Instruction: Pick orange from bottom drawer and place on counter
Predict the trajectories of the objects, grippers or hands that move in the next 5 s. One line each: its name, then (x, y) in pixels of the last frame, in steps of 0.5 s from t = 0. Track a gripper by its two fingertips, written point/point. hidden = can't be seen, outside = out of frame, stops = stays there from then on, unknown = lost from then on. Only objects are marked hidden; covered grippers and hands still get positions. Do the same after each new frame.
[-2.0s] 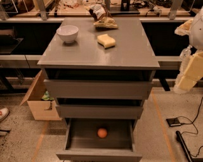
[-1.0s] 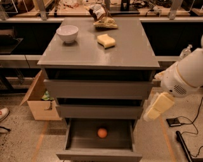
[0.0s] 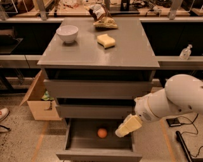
robot gripper with yellow fingers: (118, 134)/(135, 100) (113, 138)/(132, 106) (108, 143)/(129, 112) (100, 150)/(122, 124) (94, 156)/(115, 134) (89, 154)/(111, 133) (89, 153)/(111, 133) (92, 149)/(114, 132) (93, 148)/(115, 132) (93, 147)/(114, 133) (93, 146)/(114, 131)

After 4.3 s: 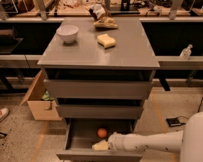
orange: (102, 133) (102, 133) (102, 133) (102, 133) (102, 133) (102, 133) (102, 133) (102, 133) (98, 135) stops
robot gripper with yellow fingers: (93, 148)/(114, 133) (93, 147)/(114, 132) (93, 146)/(113, 130) (93, 144)/(113, 129) (94, 142)/(113, 128) (93, 140)/(111, 127) (92, 140)/(110, 128) (92, 139)/(108, 128) (94, 138)/(102, 131) (94, 140)/(102, 133) (95, 140)/(103, 132)

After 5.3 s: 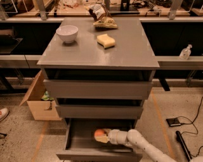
orange: (100, 134) (100, 130) (100, 128) (100, 128) (99, 128) (97, 123) (94, 118) (93, 114) (89, 104) (84, 92) (75, 79)
robot gripper with yellow fingers: (96, 139)/(103, 130) (97, 135)/(103, 125) (97, 134)/(102, 122) (96, 134)/(101, 121) (96, 135)/(100, 121) (93, 131)/(97, 115) (90, 127)/(95, 109) (89, 123)/(93, 105) (85, 113)/(90, 94) (79, 101)/(85, 82) (70, 88)/(77, 69)

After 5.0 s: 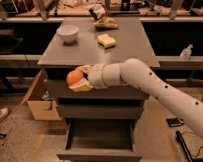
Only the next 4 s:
orange: (75, 79) (67, 64) (61, 52) (63, 44) (64, 39) (63, 40) (62, 40) (66, 42) (66, 42)
robot gripper with yellow fingers: (70, 88)/(77, 69) (62, 72)/(68, 54) (57, 59)/(63, 43) (58, 51)/(66, 36) (60, 45)/(68, 31) (58, 46)/(67, 31) (57, 47)/(66, 32) (58, 55)/(74, 25) (62, 53)/(78, 24)

